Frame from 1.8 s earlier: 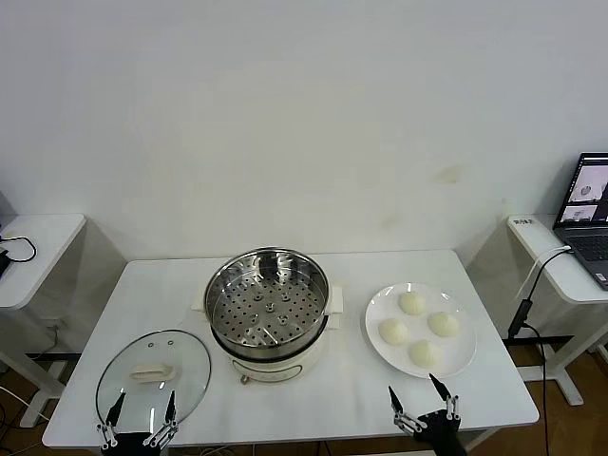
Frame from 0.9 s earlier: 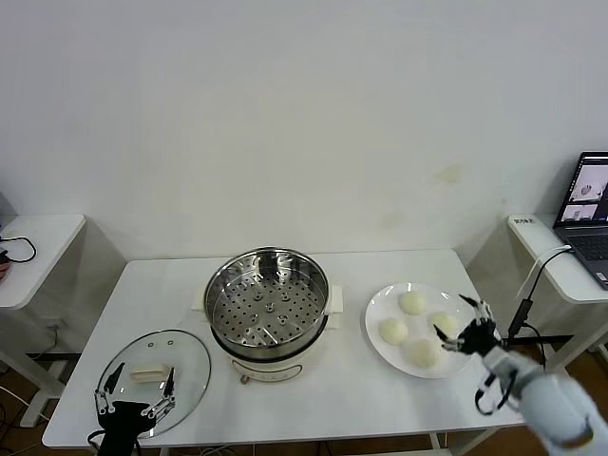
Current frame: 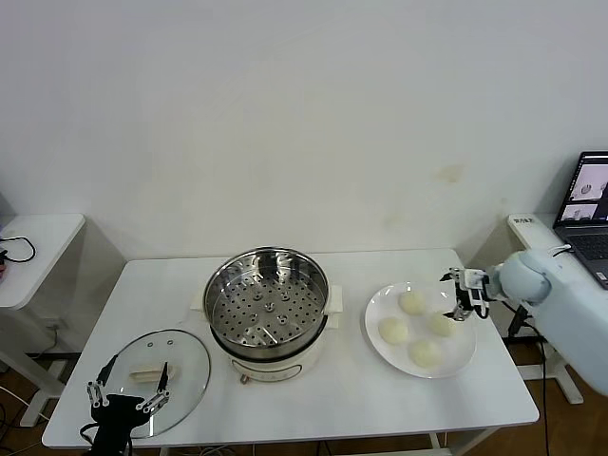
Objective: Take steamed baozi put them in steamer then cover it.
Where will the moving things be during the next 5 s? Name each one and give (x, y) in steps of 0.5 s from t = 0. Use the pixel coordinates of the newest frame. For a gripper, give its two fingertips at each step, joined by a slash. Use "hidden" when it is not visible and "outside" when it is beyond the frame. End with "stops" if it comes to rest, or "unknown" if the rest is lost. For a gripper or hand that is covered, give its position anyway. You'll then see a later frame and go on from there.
white baozi: (412, 303) (412, 303) (412, 303) (412, 303) (415, 293) (406, 266) (350, 241) (293, 253) (269, 270) (262, 274) (261, 275)
robot's left gripper: (114, 357)/(163, 364) (105, 360)/(156, 366) (101, 360)/(152, 365) (100, 360)/(150, 365) (103, 359)/(153, 364) (103, 356)/(153, 361) (102, 354)/(151, 360) (96, 353)/(146, 358) stops
robot's right gripper: (439, 283)/(441, 315) (423, 285)/(426, 315) (416, 290)/(418, 318) (414, 294)/(416, 315) (418, 285)/(420, 306) (406, 248)/(409, 271) (336, 220)/(345, 245) (274, 249)/(291, 270) (259, 264)/(279, 278) (252, 266)/(278, 280) (259, 250)/(285, 273)

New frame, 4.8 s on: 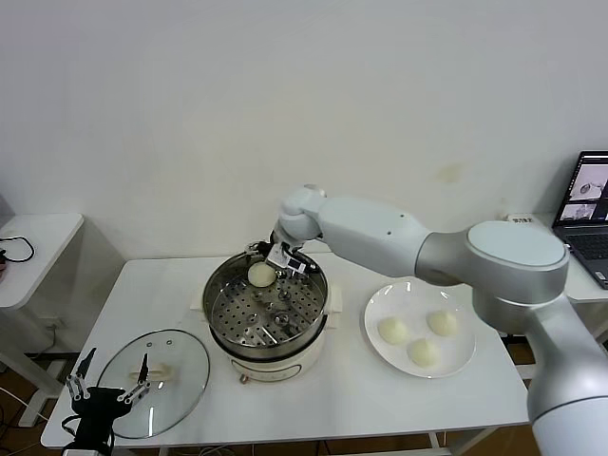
white baozi: (393, 331) (393, 331) (393, 331) (393, 331) (393, 331) (393, 331) (394, 321) (396, 308) (365, 289) (313, 265) (261, 274)
robot's left gripper: (93, 350)/(143, 356) (93, 349)/(143, 355) (96, 345)/(146, 352) (97, 344)/(146, 351) (96, 344)/(145, 351) (95, 345)/(145, 351) (95, 344)/(145, 351) (95, 344)/(145, 350) (97, 338)/(147, 345) (94, 337)/(144, 344) (93, 334)/(143, 341)
robot's right gripper: (251, 259)/(280, 278) (295, 235)/(317, 265) (383, 262)/(397, 296) (401, 302)/(413, 335) (396, 315)/(406, 347) (396, 316)/(404, 346) (394, 319)/(400, 341) (399, 304)/(404, 326) (387, 253)/(391, 277) (318, 235)/(321, 261) (264, 268)/(266, 293)

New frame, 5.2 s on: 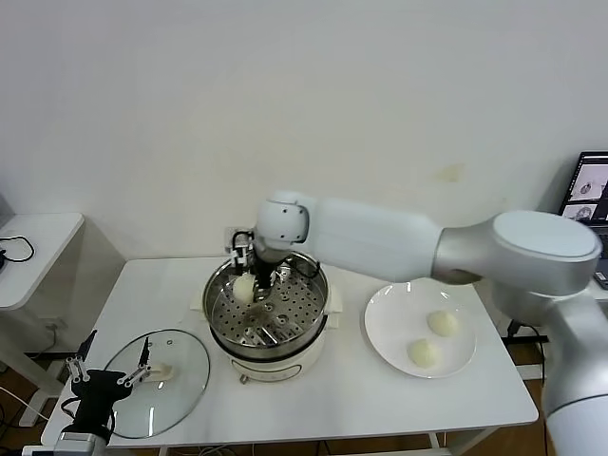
white baozi: (248, 288) (237, 305) stops
white baozi: (425, 353) (425, 353) (425, 353) (425, 353) (425, 353) (425, 353) (425, 353) (425, 352) (426, 338) (408, 293) (358, 264)
robot's right gripper: (252, 278)/(253, 303) (243, 291)/(244, 317) (257, 269)/(260, 303) (338, 258)/(348, 293) (413, 295)/(425, 331) (435, 330)/(447, 365) (426, 336)/(436, 370) (423, 340)/(431, 368) (424, 332)/(430, 358) (416, 276)/(421, 302) (352, 236)/(359, 263)

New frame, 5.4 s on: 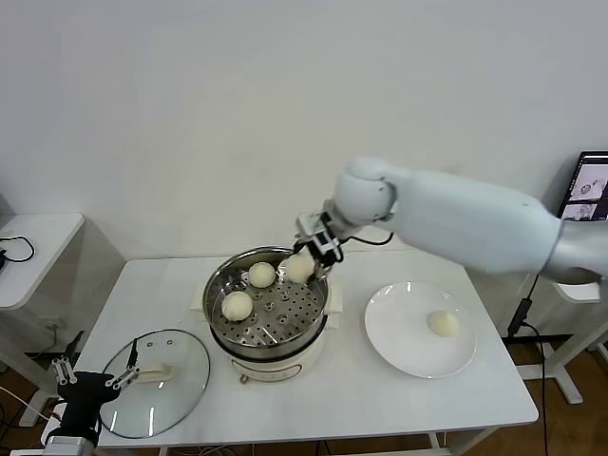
white baozi: (300, 268) (275, 302) (267, 325) (269, 331) stops
white baozi: (443, 324) (443, 324) (443, 324) (443, 324) (443, 324) (443, 324) (443, 324) (443, 324) (443, 324) (442, 323) (431, 309)
robot's left gripper: (81, 334)/(133, 340) (74, 334)/(128, 340) (72, 335)/(126, 340) (72, 334)/(126, 339) (71, 330)/(125, 336) (70, 327)/(124, 333) (75, 326)/(128, 333) (74, 329)/(127, 336) stops
robot's right gripper: (295, 257)/(307, 283) (265, 294)/(285, 315) (257, 318)/(282, 334) (254, 318)/(286, 337) (266, 282)/(296, 307) (349, 253)/(367, 286) (427, 280)/(439, 313) (450, 303)/(458, 335) (446, 306)/(452, 337) (444, 310)/(448, 337) (446, 311)/(449, 333)

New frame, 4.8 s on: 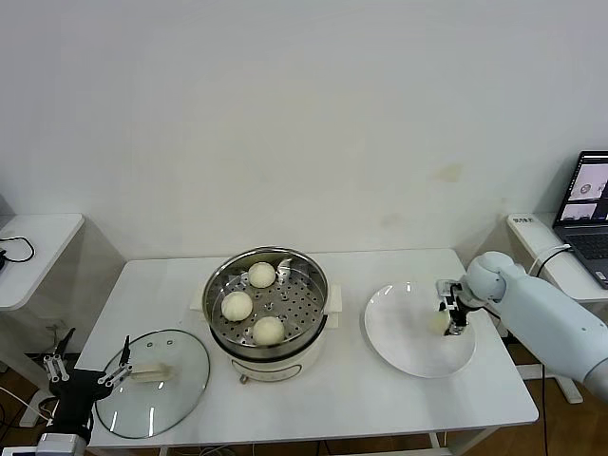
white baozi: (442, 322) (415, 290) (388, 257) (353, 254) (312, 270) (289, 287) (292, 295) stops
robot's left gripper: (72, 331)/(126, 337) (72, 328)/(126, 336) (76, 327)/(129, 334) (78, 337)/(127, 337) (81, 344)/(127, 340) (79, 346)/(125, 341) (80, 346)/(125, 340) (80, 345)/(125, 340) (82, 344)/(127, 340) (86, 345)/(131, 343) (65, 348)/(111, 358)
robot's right gripper: (444, 312)/(447, 336) (447, 301)/(451, 322) (407, 249)/(410, 272) (332, 230)/(336, 255) (290, 254)/(293, 279) (291, 274)/(293, 298) (295, 282)/(297, 306) (293, 262)/(296, 296) (305, 235)/(298, 272) (358, 209)/(331, 239) (462, 247)/(423, 259)

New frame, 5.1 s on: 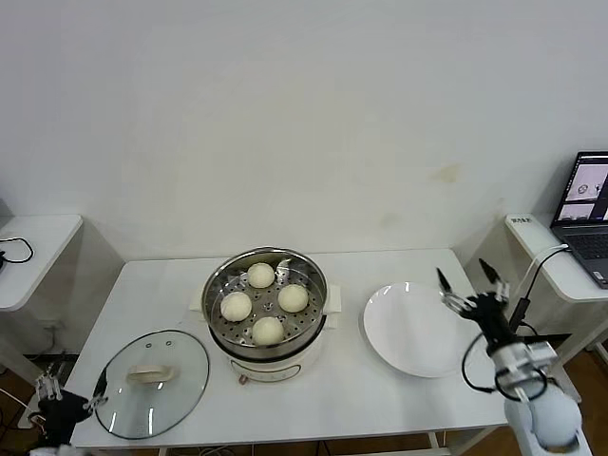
glass lid with cream handle: (153, 383) (153, 383) (153, 383) (153, 383) (153, 383) (152, 382) (150, 380) (137, 374) (102, 339) (121, 308) (192, 293)
robot's left gripper: (62, 351)/(105, 365) (99, 362)/(116, 386) (127, 355)/(135, 379) (136, 347)/(142, 371) (137, 340)/(144, 364) (140, 339)/(147, 360) (145, 344)/(147, 351) (134, 343)/(135, 345) (93, 310)/(95, 313) (98, 272)/(100, 274) (175, 256)/(176, 258)
robot's right gripper: (481, 259)/(441, 267) (515, 302)/(474, 302) (518, 319)/(476, 318) (511, 327)/(469, 326) (504, 333)/(462, 333) (499, 334)/(458, 334) (496, 334)/(455, 334) (492, 331)/(451, 332) (486, 328)/(445, 331) (479, 329)/(438, 333) (463, 332)/(423, 337)

